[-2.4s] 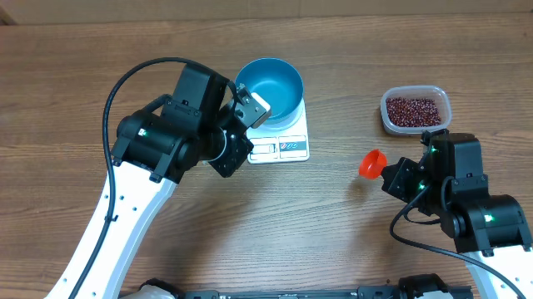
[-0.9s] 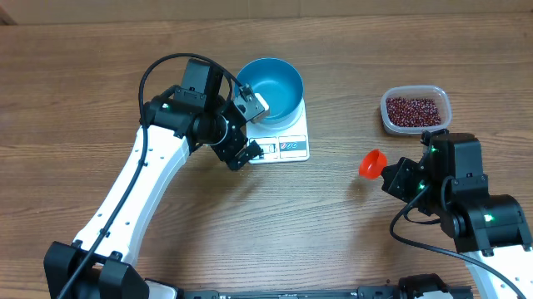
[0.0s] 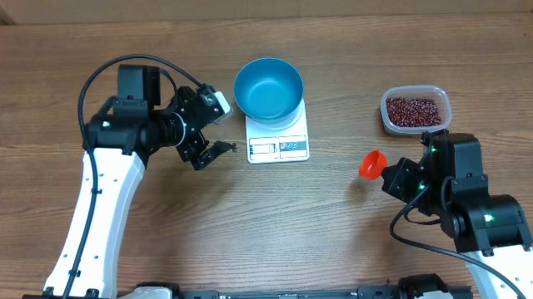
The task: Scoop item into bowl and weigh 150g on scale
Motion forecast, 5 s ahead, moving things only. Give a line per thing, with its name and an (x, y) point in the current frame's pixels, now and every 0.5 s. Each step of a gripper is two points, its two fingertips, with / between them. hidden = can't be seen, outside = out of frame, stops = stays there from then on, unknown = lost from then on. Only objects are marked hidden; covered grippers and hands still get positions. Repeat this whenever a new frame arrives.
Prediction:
red measuring scoop: (375, 165) (375, 165) (375, 165) (375, 165) (375, 165) (402, 127) (415, 117) (429, 107) (432, 105) (428, 109) (424, 111)
robot's right gripper: (387, 174)/(387, 174) (387, 174)/(387, 174) (387, 174)/(387, 174) (387, 174)/(387, 174) (387, 174)/(387, 174) (416, 133)/(416, 133) (458, 93)/(458, 93) (445, 99)/(445, 99) (442, 101)/(442, 101) (437, 109)/(437, 109) (425, 113)/(425, 113)

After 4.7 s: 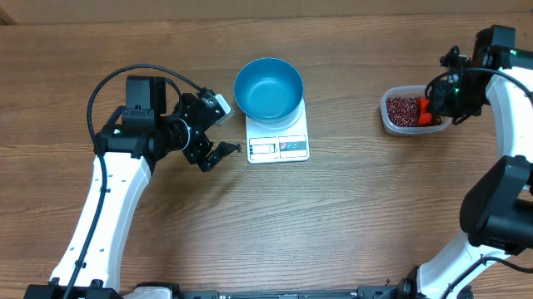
robot's right gripper: (430, 111)/(430, 111) (423, 115)/(423, 115) (429, 115)/(429, 115) (427, 116)/(427, 116) (427, 116)/(427, 116) (428, 117)/(428, 117) (435, 120)/(435, 120) (431, 115)/(431, 115) (427, 114)/(427, 114) (430, 115)/(430, 115) (453, 121)/(453, 121)

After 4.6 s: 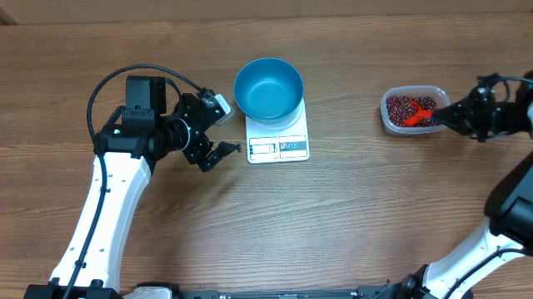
red measuring scoop: (418, 114) (426, 114) (424, 109) (421, 100) (394, 84) (348, 76) (310, 80) (286, 85) (282, 89) (286, 85) hidden
robot's right gripper: (435, 117)/(435, 117) (453, 121)/(453, 121) (451, 116)/(451, 116) (449, 110)/(449, 110) (420, 95)/(420, 95) (377, 87)/(377, 87) (339, 88)/(339, 88) (313, 86)/(313, 86) (307, 88)/(307, 88) (297, 83)/(297, 83) (286, 88)/(286, 88)

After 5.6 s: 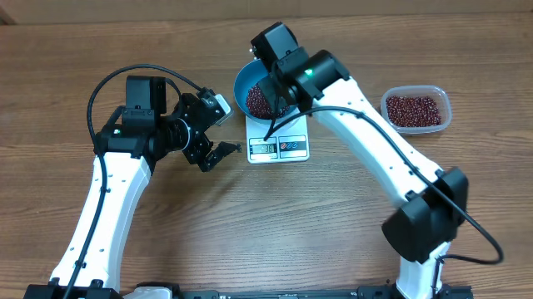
red measuring scoop: hidden (318, 67) (438, 76) (433, 102) (426, 108) (423, 112) (422, 112) (420, 113) (414, 114) (409, 113) (418, 111)
robot's right gripper: (283, 83)/(283, 83) (335, 72)/(335, 72) (451, 82)/(451, 82) (444, 104)/(444, 104) (435, 111)/(436, 111) (432, 113)/(432, 113) (428, 115)/(428, 115) (424, 115)/(424, 115) (418, 114)/(418, 114) (417, 113)/(417, 113) (437, 113)/(437, 113)

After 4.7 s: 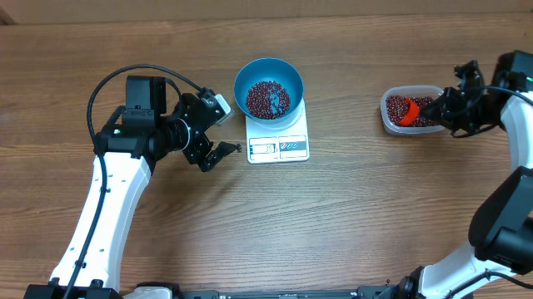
red measuring scoop: (411, 112) (423, 110) (433, 107) (421, 95) (377, 82) (317, 77) (293, 83) (285, 75) hidden hidden hidden
robot's right gripper: (424, 113)/(424, 113) (443, 113)/(443, 113) (457, 115)/(457, 115) (447, 107)/(447, 107) (405, 93)/(405, 93) (346, 82)/(346, 82) (307, 84)/(307, 84) (300, 75)/(300, 75) (294, 77)/(294, 77) (293, 78)/(293, 78) (368, 66)/(368, 66)

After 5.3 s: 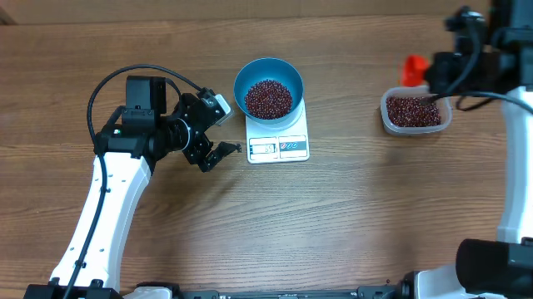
red measuring scoop: (416, 71) (432, 100) (418, 113) (407, 113) (430, 107) (433, 97) (419, 92) (367, 88) (326, 85) (290, 81) (277, 65)
robot's right gripper: (432, 77)/(432, 77) (444, 104)/(444, 104) (427, 114)/(427, 114) (416, 116)/(416, 116) (453, 116)/(453, 116) (458, 109)/(458, 109) (448, 106)/(448, 106) (393, 98)/(393, 98) (334, 92)/(334, 92) (301, 85)/(301, 85) (289, 77)/(289, 77)

